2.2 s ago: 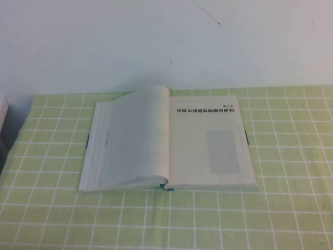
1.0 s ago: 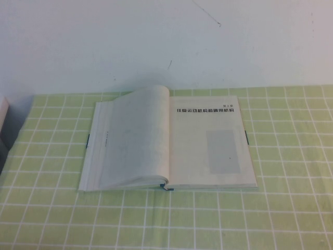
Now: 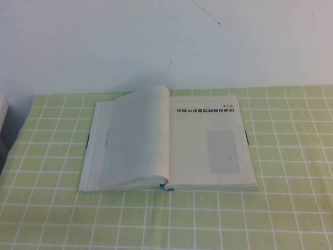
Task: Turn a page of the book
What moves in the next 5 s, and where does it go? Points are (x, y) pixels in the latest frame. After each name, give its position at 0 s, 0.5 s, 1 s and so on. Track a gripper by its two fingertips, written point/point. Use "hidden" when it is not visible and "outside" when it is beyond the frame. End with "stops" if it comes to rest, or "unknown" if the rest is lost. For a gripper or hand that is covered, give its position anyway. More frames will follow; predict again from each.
robot's left gripper: outside outside outside (21, 105)/(21, 105) (128, 101)/(128, 101) (159, 136)/(159, 136) (155, 152)/(155, 152) stops
robot's right gripper: outside outside outside outside outside (258, 107)/(258, 107) (239, 139)/(251, 134) (236, 145)/(249, 142) (230, 137)/(242, 136) (231, 144)/(244, 143) (229, 135)/(240, 134)

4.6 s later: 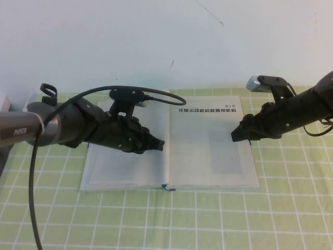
book page with chapter title: (210, 142) (209, 140) (208, 138) (206, 137) (197, 139) (195, 139) (201, 139) (203, 138) (201, 133) (198, 129) (198, 128)
robot's left gripper: (157, 152)/(157, 153) (157, 153)/(157, 153) (158, 152)/(158, 152) (159, 153)/(159, 153) (160, 152)/(160, 152) (160, 153)/(160, 153) (161, 154)/(161, 154) (170, 155)/(170, 155) (169, 142)/(169, 142) (157, 150)/(157, 150) (155, 154)/(155, 154)
robot's right gripper: (231, 144)/(244, 144) (228, 135)/(240, 134) (227, 147)/(239, 144) (222, 145)/(233, 143) (210, 144)/(219, 143) (206, 134)/(215, 134) (217, 139)/(228, 139) (213, 141)/(224, 142) (206, 138)/(216, 140) (202, 126)/(211, 129) (204, 130)/(214, 132)

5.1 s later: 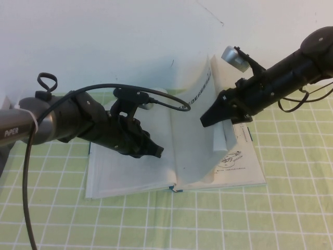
book page with chapter title: (198, 128) (189, 126) (209, 138) (213, 141) (213, 141) (213, 141) (212, 139) (206, 136) (202, 135) (200, 135) (201, 137)
robot's left gripper: (155, 154)/(155, 154) (155, 146)/(155, 146) (134, 132)/(135, 132) (142, 137)/(142, 137) (145, 146)/(145, 146) (145, 151)/(145, 151) stops
robot's right gripper: (201, 126)/(210, 129) (179, 114)/(187, 117) (180, 129)/(189, 128) (231, 125)/(244, 126) (233, 138)/(245, 139) (232, 140)/(244, 141) (230, 135)/(241, 137) (223, 143)/(232, 142) (202, 116)/(208, 119) (210, 135)/(217, 137) (204, 128)/(211, 131)

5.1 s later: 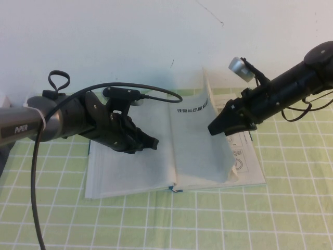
book page with chapter title: (201, 137) (213, 139) (213, 141) (213, 141) (213, 141) (210, 139) (205, 137) (194, 136) (204, 138) (208, 136) (204, 136)
robot's left gripper: (145, 151)/(145, 151) (145, 151)/(145, 151) (145, 151)/(145, 151) (157, 155)/(157, 155) (156, 140)/(156, 140) (146, 145)/(147, 145) stops
robot's right gripper: (211, 137)/(218, 140) (230, 144)/(241, 144) (237, 129)/(249, 127) (234, 141)/(246, 141) (236, 142)/(248, 141) (233, 140)/(245, 140) (225, 132)/(235, 133) (204, 110)/(212, 114) (224, 131)/(233, 132) (218, 124)/(228, 126) (210, 126)/(221, 126)

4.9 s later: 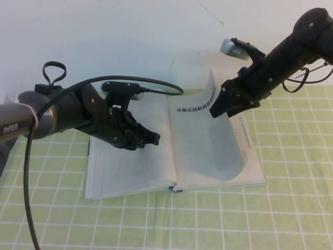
book page with chapter title: (203, 136) (209, 134) (203, 138) (192, 135) (186, 133) (186, 132) (185, 131) (182, 129) (183, 129) (187, 132) (186, 133)
robot's left gripper: (146, 147)/(146, 147) (146, 147)/(146, 147) (146, 135)/(146, 135) (147, 130)/(147, 130) (207, 145)/(207, 145) (244, 165)/(244, 165) (240, 155)/(240, 155) (236, 163)/(236, 163) (228, 176)/(228, 176) (210, 165)/(210, 165) (228, 187)/(229, 187)
robot's right gripper: (211, 120)/(222, 121) (212, 134)/(224, 132) (189, 131)/(199, 132) (180, 123)/(189, 125) (178, 120)/(186, 123) stops

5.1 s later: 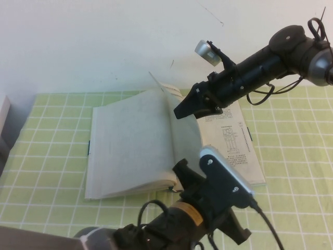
book page with chapter title: (186, 133) (185, 132) (185, 129) (194, 134) (203, 131) (200, 128) (183, 118) (156, 127) (136, 139) (131, 142) (131, 142)
robot's left gripper: (238, 184)/(238, 184) (248, 169)/(248, 170) (227, 165)/(227, 165) (226, 165)/(226, 165) (215, 167)/(215, 167) (207, 160)/(207, 160) (198, 154)/(198, 154) (174, 154)/(174, 154) (155, 153)/(155, 153) (141, 154)/(141, 154) (129, 169)/(130, 169)
robot's right gripper: (177, 119)/(185, 121) (176, 117)/(183, 120) (176, 117)/(183, 120) (184, 93)/(193, 91) (215, 97)/(226, 93) (245, 101)/(249, 99) (228, 161)/(228, 161) (214, 148)/(214, 148) (215, 146)/(215, 146) (209, 154)/(209, 154) (203, 158)/(203, 158)

